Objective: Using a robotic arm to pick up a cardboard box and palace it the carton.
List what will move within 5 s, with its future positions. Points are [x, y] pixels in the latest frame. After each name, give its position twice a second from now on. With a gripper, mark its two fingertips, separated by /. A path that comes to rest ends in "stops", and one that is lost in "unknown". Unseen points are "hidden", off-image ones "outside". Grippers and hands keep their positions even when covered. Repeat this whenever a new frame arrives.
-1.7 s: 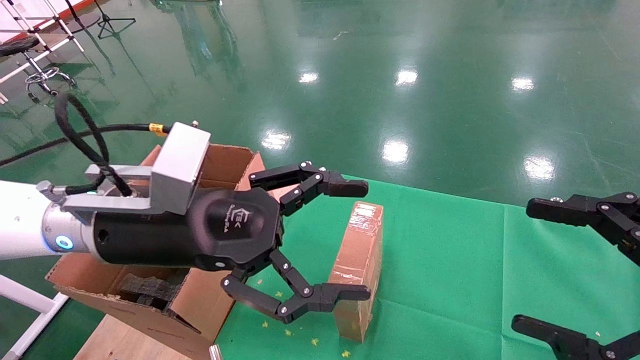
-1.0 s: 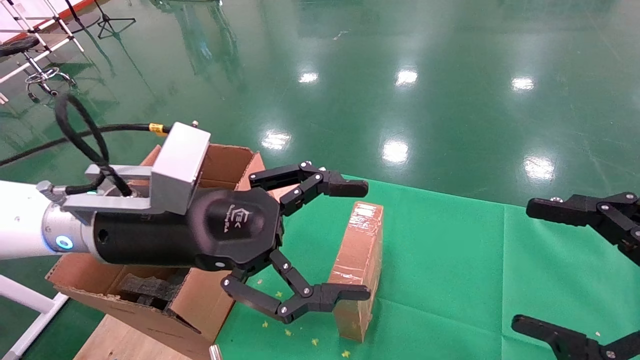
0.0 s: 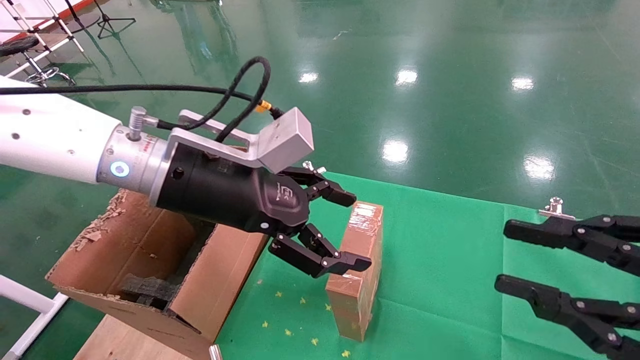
small taped cardboard box: [356, 270] [356, 270] [356, 270] [356, 270] [356, 270] [356, 270] [356, 271] [356, 272] [350, 201] [287, 82] [186, 95]
robot's left gripper: [365, 265]/[358, 209] [373, 254]/[356, 210] [380, 251]/[354, 213] [390, 256]/[353, 229] [387, 263]/[346, 239] [388, 269]/[348, 246] [386, 269]/[350, 248] [378, 267]/[357, 254] [364, 171]/[357, 168] [267, 47]/[263, 45] [169, 92]/[164, 90]
robot's right gripper: [602, 323]/[607, 258] [594, 296]/[596, 277] [594, 289]/[595, 283] [594, 288]/[595, 283] [594, 292]/[596, 280] [598, 312]/[603, 264] [616, 345]/[622, 247] [627, 359]/[632, 242] stops

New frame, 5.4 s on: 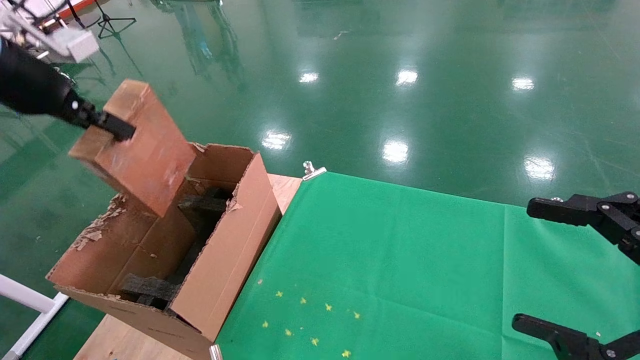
small taped cardboard box: [134, 148] [130, 191] [135, 202] [140, 213] [145, 224] [153, 231] [158, 237] [159, 241] [167, 247] [175, 254] [183, 257]
robot's left gripper: [136, 139]/[132, 137] [130, 178]/[126, 177] [129, 197]/[125, 196] [129, 206]/[125, 204] [138, 215]/[135, 213] [151, 226]/[147, 225] [161, 238]/[157, 237] [161, 240]/[159, 239] [161, 239]/[154, 237] [161, 231]/[143, 226] [183, 170]/[155, 167]

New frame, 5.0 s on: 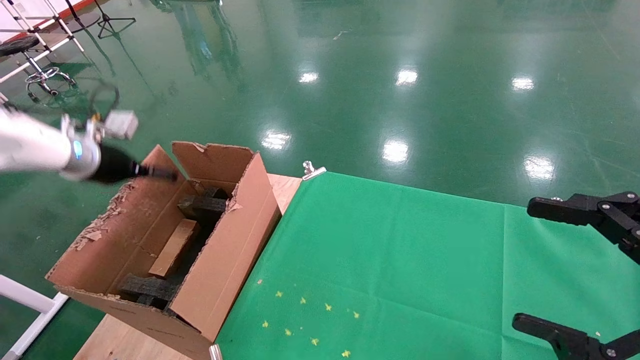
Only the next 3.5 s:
robot's left gripper: [183, 170]/[155, 167] [237, 94]/[210, 102] [265, 96]/[239, 104] [322, 129]/[299, 126] [356, 161]/[338, 141] [369, 209]/[358, 160] [364, 288]/[365, 199] [364, 294]/[365, 202]

